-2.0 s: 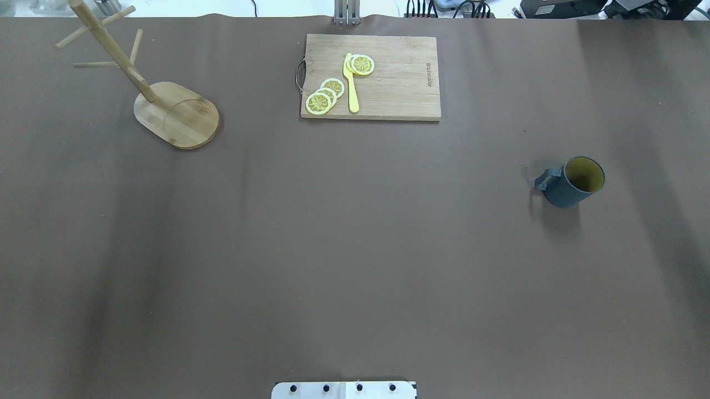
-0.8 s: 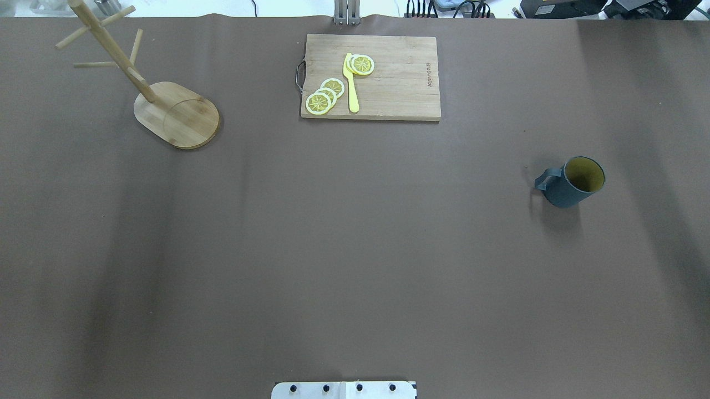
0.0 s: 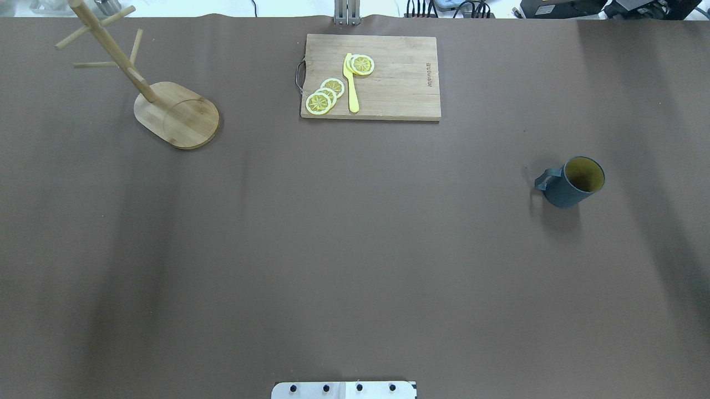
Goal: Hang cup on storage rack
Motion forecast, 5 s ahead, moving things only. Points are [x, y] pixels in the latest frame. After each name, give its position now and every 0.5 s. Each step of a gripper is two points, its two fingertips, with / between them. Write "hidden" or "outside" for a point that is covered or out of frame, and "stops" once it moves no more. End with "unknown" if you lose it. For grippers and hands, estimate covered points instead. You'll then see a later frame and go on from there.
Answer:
blue mug: [571, 182] [571, 182] [571, 182] [571, 182] [571, 182] [532, 180] [484, 179] [437, 184] [395, 206] [354, 228] [337, 229]
robot's left gripper: outside outside outside outside outside outside outside outside outside/[6, 167] [133, 148]/[153, 174] [230, 174]/[251, 206]
robot's right gripper: outside [662, 147]/[703, 150] [609, 168]/[649, 169] [585, 173]/[623, 172] [581, 178]/[616, 177] [586, 184]/[600, 184] [553, 167]/[555, 167] [447, 180]/[449, 179] [387, 212]/[389, 211] [364, 225]/[366, 223] [353, 223]/[364, 215]

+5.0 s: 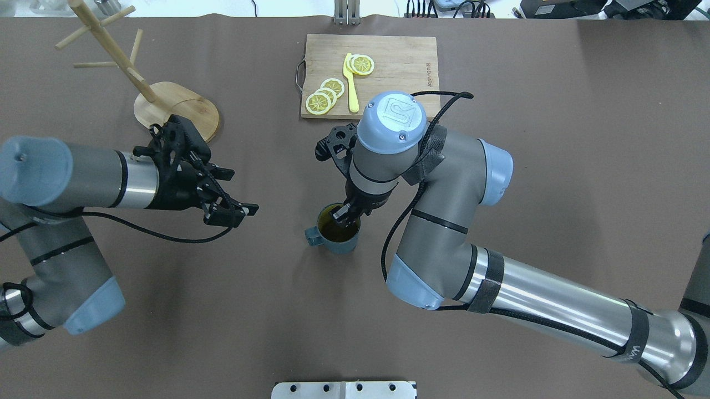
blue mug: [336, 228] [336, 228] [335, 228] [334, 227] [333, 226] [305, 182] [271, 128] [231, 73] [185, 23] [180, 5] [169, 4]
robot's left gripper: [234, 178]/[256, 210] [272, 217]/[294, 251] [292, 227]/[307, 258] [304, 220]/[316, 249] [309, 229]/[315, 245] [307, 235]/[311, 241] [285, 177]/[291, 176] [236, 104]/[240, 97] [204, 46]/[203, 36] [199, 18]/[194, 6] [186, 10]/outside
robot's right gripper: [351, 222]/[365, 212] [384, 166]/[420, 149] [495, 136]/[523, 117] [533, 135]/[559, 115] [539, 132]/[565, 113] [556, 123]/[583, 105] [626, 111]/[658, 99] [698, 123]/outside [705, 131]/outside [706, 135]/outside [707, 137]/outside

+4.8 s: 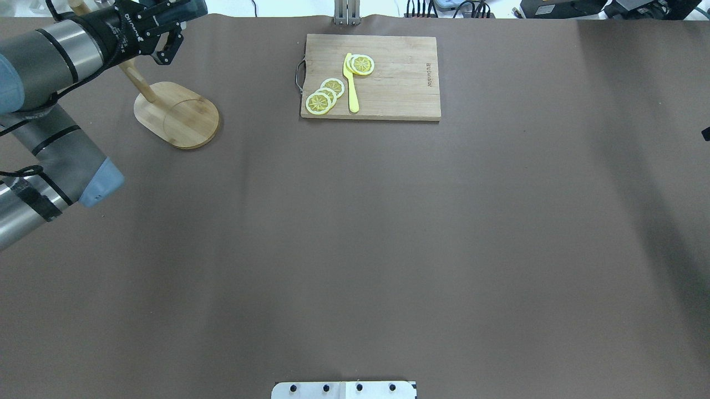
blue mug: [176, 3] [161, 5] [149, 11] [140, 16] [138, 20] stops
robot's left gripper: [194, 14]/[189, 3] [175, 15]/[169, 3] [160, 22]/[153, 11] [152, 24]/[145, 13] [150, 26]/[143, 15] [156, 41]/[130, 3] [136, 65]/[103, 15] [86, 107]/[62, 61] [14, 123]/[18, 101] outside outside
robot's right gripper: [707, 137]/outside [708, 138]/outside [708, 138]/outside [708, 138]/outside [708, 138]/outside [707, 138]/outside [707, 137]/outside [707, 137]/outside [709, 131]/outside outside outside

